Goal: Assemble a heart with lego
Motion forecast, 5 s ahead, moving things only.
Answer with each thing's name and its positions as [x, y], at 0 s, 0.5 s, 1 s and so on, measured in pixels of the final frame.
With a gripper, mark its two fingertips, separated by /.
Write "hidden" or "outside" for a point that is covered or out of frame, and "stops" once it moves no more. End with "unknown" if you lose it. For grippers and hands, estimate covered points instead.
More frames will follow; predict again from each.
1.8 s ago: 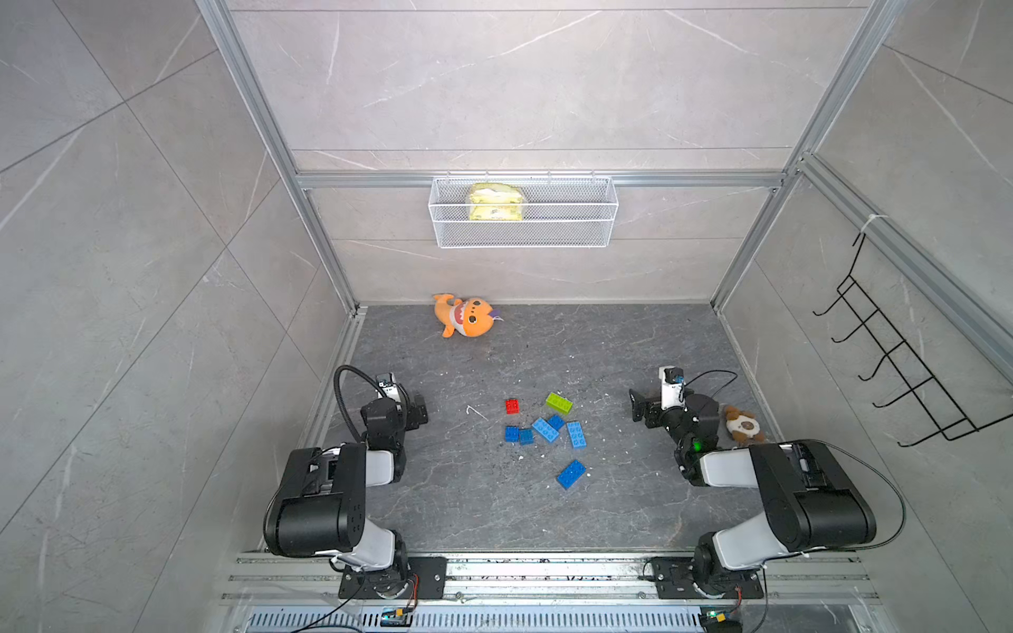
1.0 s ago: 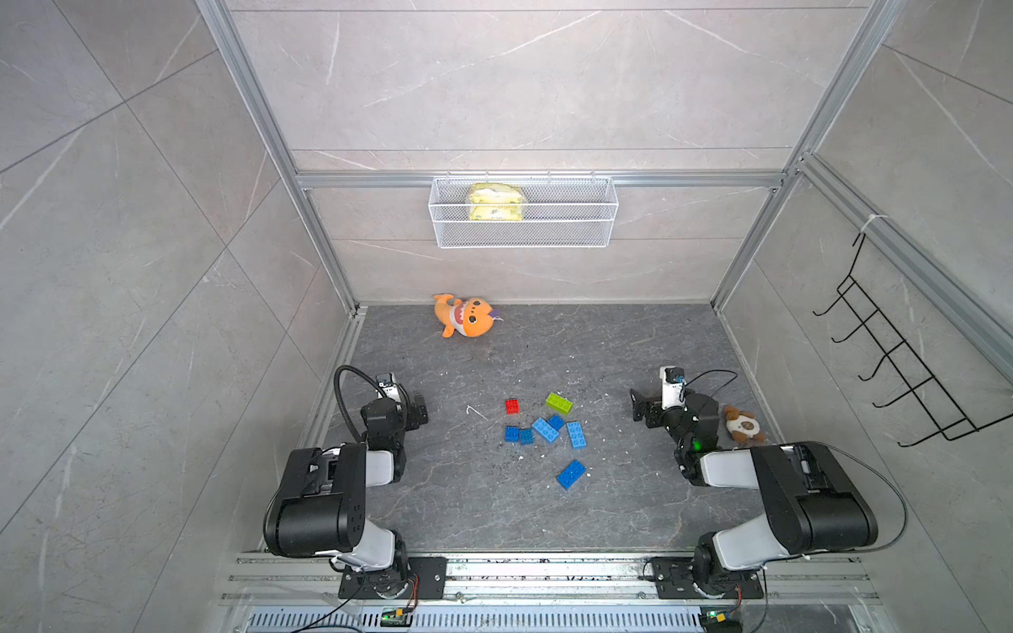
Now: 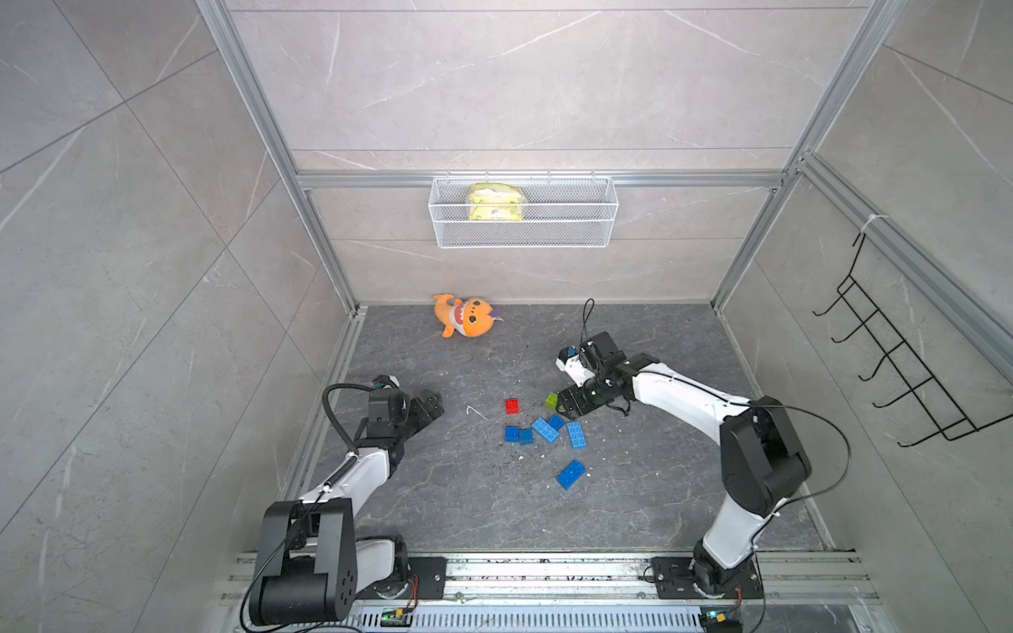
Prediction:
lime green lego brick: [559, 402] [558, 404] [557, 405] [560, 408] [560, 408] [533, 403] [512, 399] stops
robot's right gripper: [558, 410]/[580, 399] [557, 396]/[577, 382] [552, 398]/[565, 388] [553, 407]/[563, 398] [553, 404]/[560, 398] [512, 390]/[519, 382] [506, 398]/[513, 391] [512, 402]/[522, 398] stops

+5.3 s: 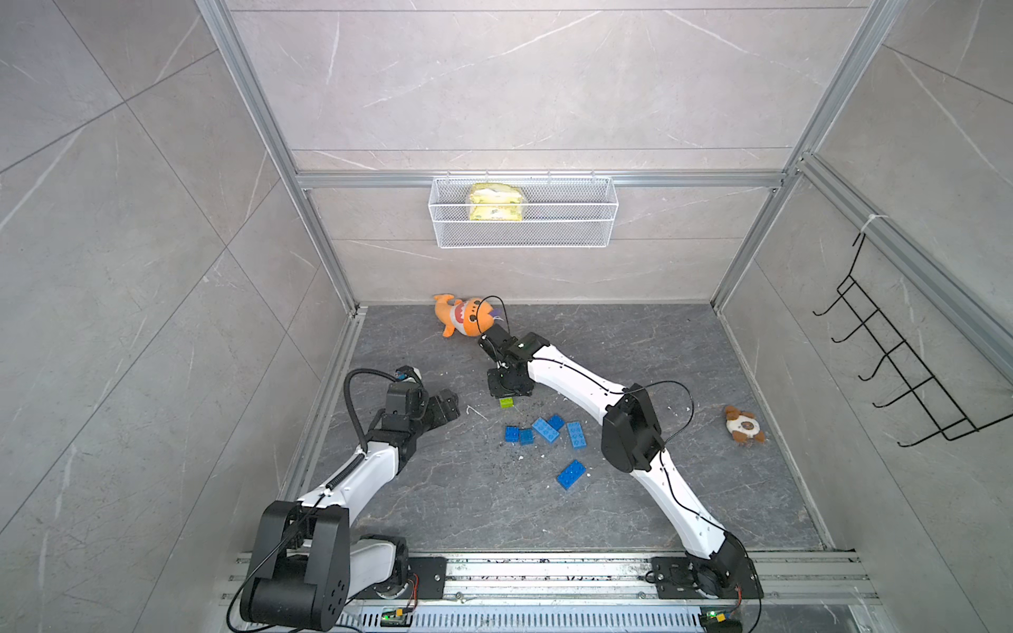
lime green lego brick: [505, 397] [508, 404] [506, 399] [506, 408] [504, 412] [506, 405] [509, 398] [516, 396] [526, 396] stops
robot's left gripper: [426, 408]/[457, 396] [426, 408]/[457, 396] [426, 408]/[457, 396] [428, 408]/[459, 396] [461, 393]/[480, 388] [478, 397]/[493, 394] [477, 405]/[493, 399] [489, 400]/[511, 416] [494, 390]/[512, 417] [514, 386]/[524, 404] [513, 391]/[520, 403]
robot's right gripper: [499, 394]/[510, 392] [503, 402]/[513, 397] [498, 384]/[507, 380] [506, 414]/[515, 409] [501, 394]/[509, 391] [497, 387]/[504, 385] [504, 395]/[512, 393] [514, 385]/[522, 385] [522, 392]/[529, 391] stops

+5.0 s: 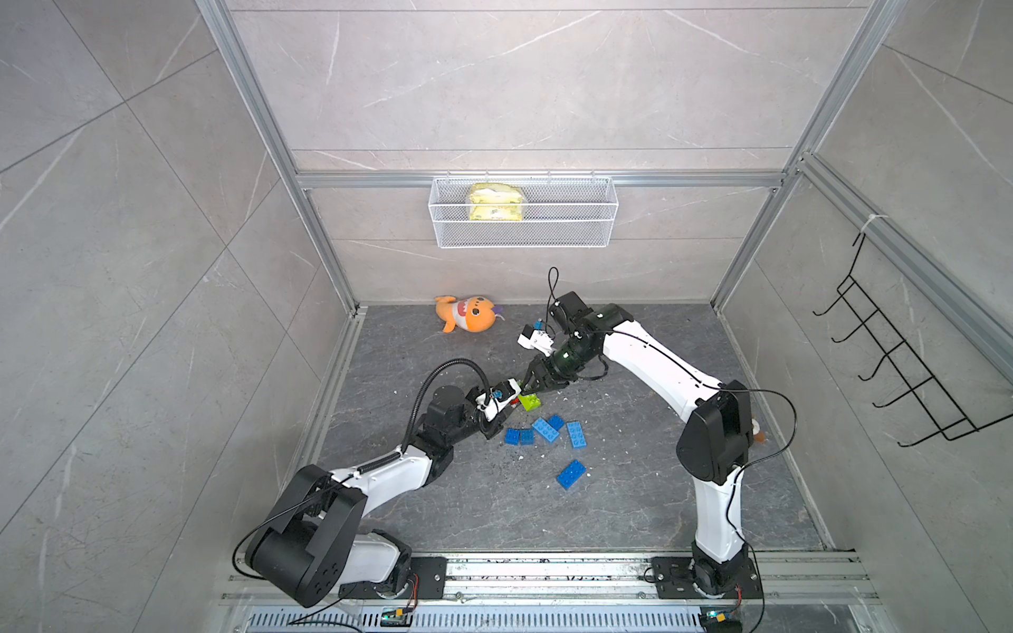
lime green lego brick: [527, 397] [526, 394] [524, 400] [508, 417] [499, 424] [490, 430] [485, 433] [484, 435] [487, 438] stops
small red lego brick: [516, 400] [488, 434] [488, 434] [487, 434] [485, 435] [484, 436] [482, 437] [481, 438] [482, 441] [490, 450] [491, 453]
robot's left gripper: [513, 391]/[520, 403] [480, 435]/[490, 440] [482, 431]/[504, 439] [434, 401]/[470, 400] [422, 416]/[450, 401] [417, 415]/[447, 403] stops
robot's right gripper: [523, 393]/[531, 392] [522, 390]/[530, 390] [526, 394]/[534, 393] [502, 417]/[511, 413] [484, 438]/[490, 430] [477, 428]/[482, 419] [483, 433]/[488, 424] stops

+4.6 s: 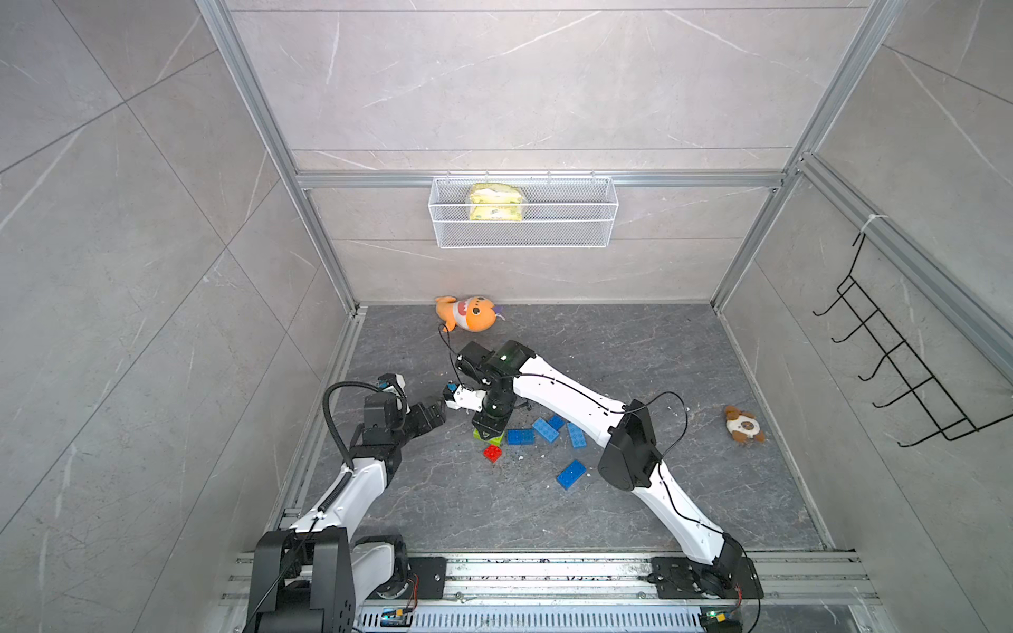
light blue lego brick: [544, 429] [544, 429] [544, 429] [544, 429] [544, 429] [544, 429] [544, 429] [545, 429] [545, 429] [532, 431] [519, 432]
robot's right gripper: [485, 437]/[490, 427] [487, 448]/[494, 439] [488, 448]/[496, 440] [487, 450]/[496, 443] [489, 452]/[497, 444] [479, 449]/[488, 442] [482, 449]/[493, 439] [514, 420]/[527, 412] [536, 427]/[548, 419] stops

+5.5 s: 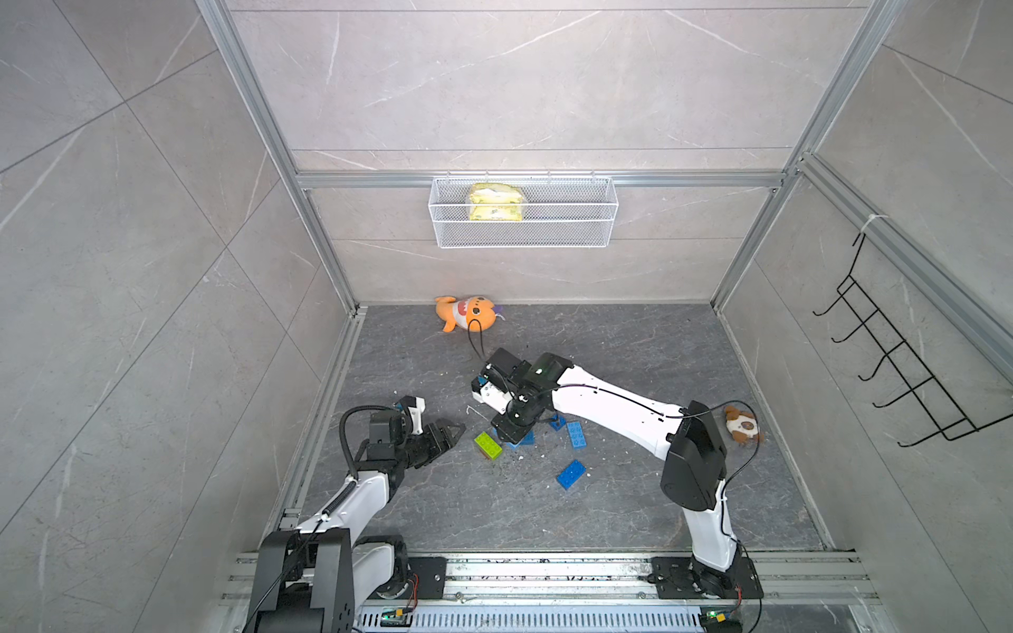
robot's left gripper: [449, 438]/[465, 428] [460, 444]/[470, 433] [460, 444]/[471, 433] [460, 444]/[471, 433] [460, 444]/[471, 433] [460, 444]/[471, 433] [460, 444]/[471, 433] [458, 443]/[469, 432] [455, 445]/[466, 434] [456, 449]/[467, 437] [466, 452]/[470, 448]
robot's right gripper: [503, 438]/[511, 429] [486, 445]/[494, 436] [488, 449]/[497, 441] [488, 449]/[497, 441] [488, 451]/[497, 443] [489, 451]/[498, 443] [489, 452]/[498, 444] [488, 453]/[501, 441] [492, 438]/[497, 434] [487, 446]/[491, 442] [492, 430]/[496, 427]

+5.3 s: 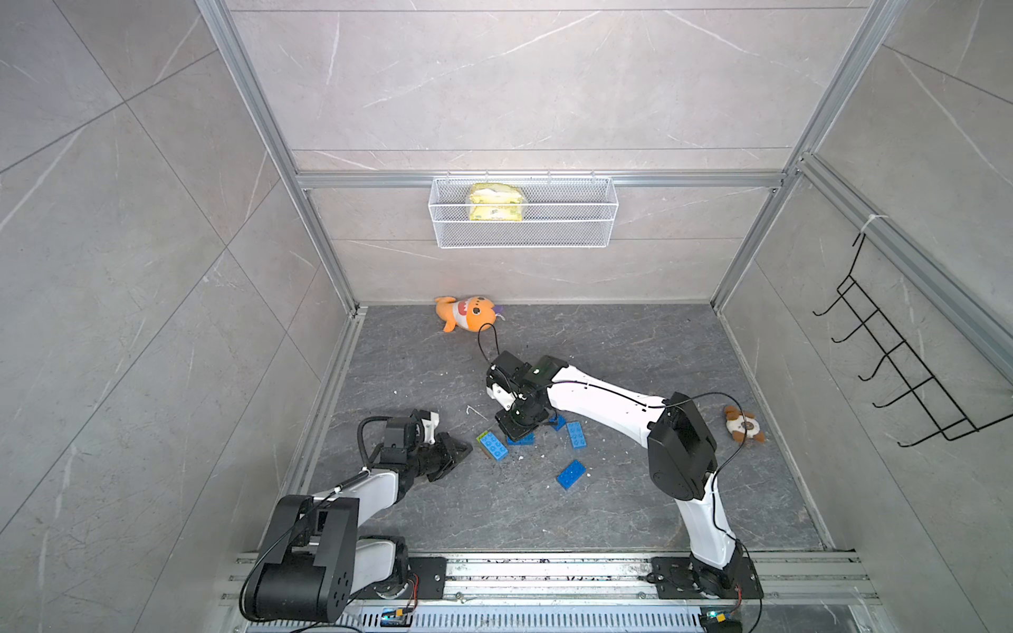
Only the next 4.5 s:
robot's left gripper: [471, 450]/[473, 447] [480, 435]/[482, 433] [486, 428]/[487, 426] [504, 426]/[506, 425] [513, 432]/[514, 432] [504, 402]/[507, 401] [486, 430]/[489, 429] [489, 454]/[492, 452] [491, 460]/[495, 458] [500, 477]/[504, 476]
robot's right gripper: [510, 435]/[514, 433] [495, 455]/[499, 453] [509, 430]/[513, 428] [550, 407]/[556, 405] [548, 413]/[561, 408] [549, 419]/[562, 412] stops

